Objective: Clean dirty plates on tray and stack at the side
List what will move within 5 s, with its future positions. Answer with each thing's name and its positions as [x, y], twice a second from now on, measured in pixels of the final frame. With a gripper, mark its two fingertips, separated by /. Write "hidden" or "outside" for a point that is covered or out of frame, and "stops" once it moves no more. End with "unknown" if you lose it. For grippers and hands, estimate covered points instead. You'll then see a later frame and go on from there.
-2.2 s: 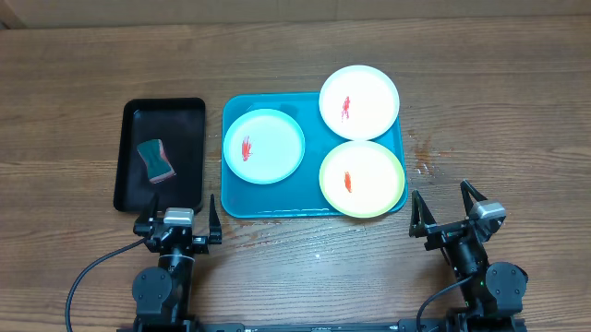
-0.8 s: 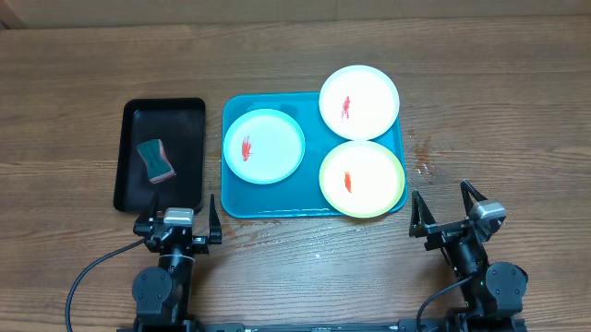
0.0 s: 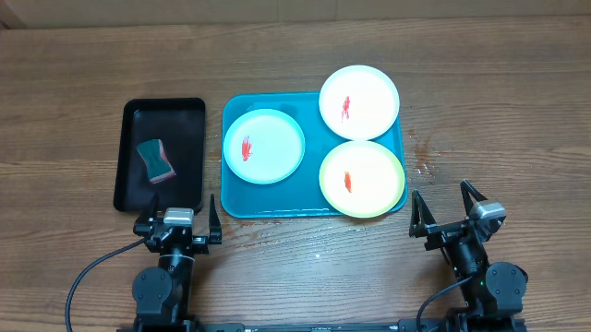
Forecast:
robot's left gripper: [160, 194]/[211, 196] [162, 193]/[213, 196] [152, 189]/[208, 194] [133, 175]/[195, 180] [144, 156]/[203, 163] [172, 139]/[225, 142] [182, 135]/[231, 131] [138, 160]/[189, 138] [142, 167]/[189, 147] [142, 158]/[190, 137] [142, 153]/[190, 132]
robot's right gripper: [415, 193]/[462, 184] [415, 193]/[462, 184] [421, 190]/[470, 180] [437, 177]/[494, 163] [421, 146]/[472, 129] [402, 128]/[444, 123] [395, 112]/[430, 114] [363, 109]/[391, 112] [321, 120]/[345, 121] [318, 124]/[341, 125] [314, 111]/[338, 112]

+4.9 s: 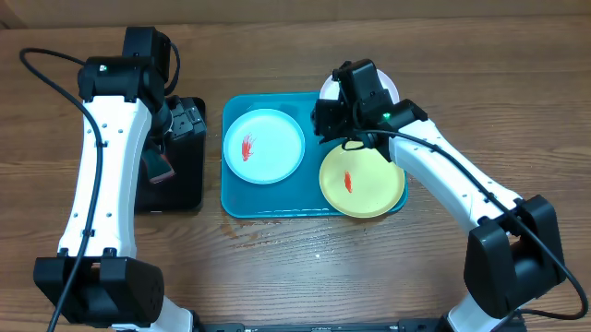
robot's left gripper: [142, 154]/[190, 133] [140, 152]/[188, 131] [137, 150]/[185, 130] [135, 148]/[183, 128] [141, 149]/[181, 133] [136, 166]/[169, 153] [137, 167]/[159, 158] [146, 157]/[161, 151] [152, 170]/[165, 163] [147, 159]/[156, 153] [148, 158]/[158, 151]
robot's right gripper: [315, 115]/[339, 116] [314, 103]/[334, 103] [310, 117]/[323, 117] [305, 138]/[314, 138] [304, 147]/[307, 147] stops

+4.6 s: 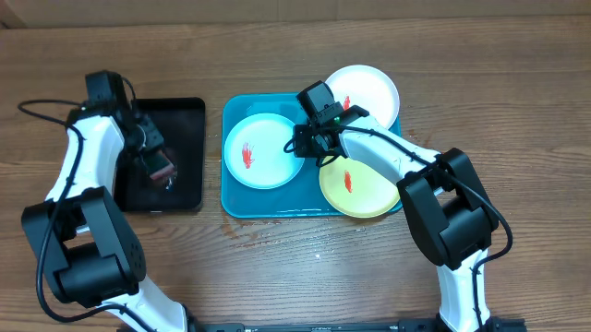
green and pink sponge: [157, 162] [157, 163] [157, 163] [156, 164] [159, 153] [167, 144] [219, 138] [247, 148] [253, 159] [252, 158] [247, 158]
robot's left gripper: [145, 152]/[154, 146] [148, 159]/[158, 152] [150, 160]/[157, 156] [154, 162]/[155, 161] [159, 137]/[159, 137] [162, 136]/[162, 136] [226, 127]/[226, 127] [252, 144]/[252, 144] [258, 152]/[258, 152] [252, 150]/[252, 150] [272, 152]/[272, 152]

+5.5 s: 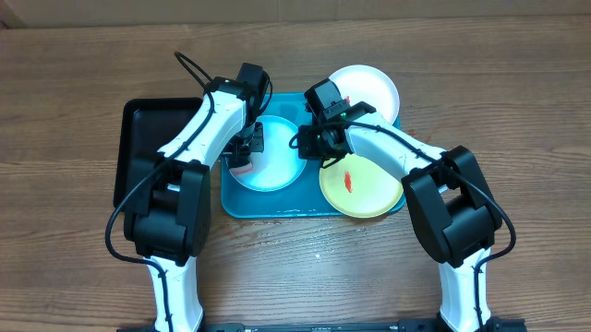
green and pink sponge: [239, 162] [248, 158] [253, 165] [255, 161] [252, 161] [248, 162] [257, 153] [254, 149] [240, 150] [239, 153] [240, 156]
robot's left gripper: [235, 153]/[235, 153] [257, 147]/[257, 147] [249, 161]/[249, 161] [262, 148]/[262, 147] [252, 158]/[252, 158] [250, 160]/[250, 160] [245, 133]/[245, 133] [272, 157]/[272, 157] [238, 148]/[238, 148] [256, 142]/[256, 142] [273, 168]/[273, 168]

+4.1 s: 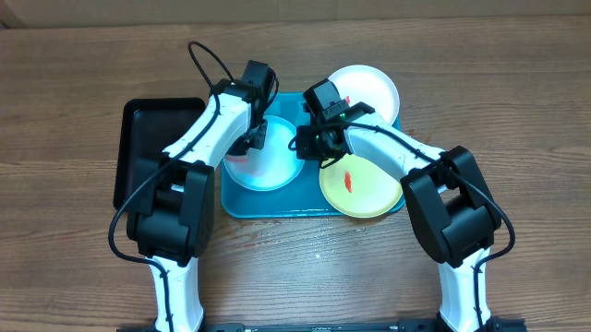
light blue plate: [264, 153] [265, 152] [266, 151] [267, 150] [268, 149] [267, 156] [265, 156] [267, 158] [274, 162] [293, 136] [307, 113]
green and pink sponge: [237, 150] [239, 154] [241, 157] [243, 156] [249, 146] [263, 162] [244, 157] [242, 120] [238, 111] stops
robot's left gripper: [235, 141]/[235, 141] [264, 145]/[264, 145] [272, 169]/[272, 169] [239, 144]/[239, 144] [258, 134]/[259, 134] [266, 156]/[266, 156] [240, 147]/[240, 147] [244, 104]/[244, 104] [236, 99]/[237, 99] stops
robot's right gripper: [305, 151]/[305, 151] [308, 150]/[309, 150] [308, 150]/[309, 150] [308, 149]/[308, 149] [308, 149]/[309, 149] [308, 150]/[308, 150] [305, 151]/[305, 151] [308, 155]/[308, 155] [313, 161]/[314, 161] [334, 124]/[334, 124] [345, 109]/[345, 109]

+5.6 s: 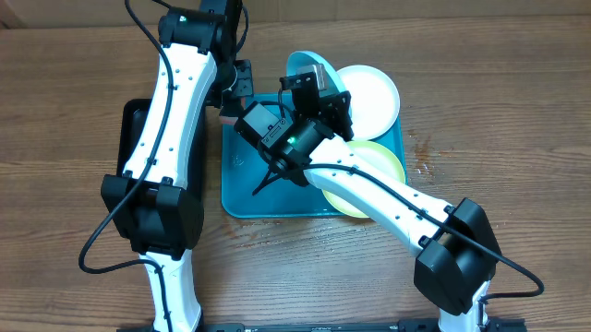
light blue plate: [318, 92] [324, 96] [329, 100] [342, 93] [361, 111] [430, 90] [454, 121] [461, 142] stops
robot's right gripper: [351, 99]/[351, 99] [360, 105]/[360, 105] [367, 121]/[367, 121] [393, 100]/[393, 100] [388, 133]/[388, 133] [496, 113]/[496, 113] [506, 162]/[506, 162] [487, 172]/[488, 173] [478, 164]/[494, 178] [410, 170]/[426, 177] [395, 174]/[410, 179]

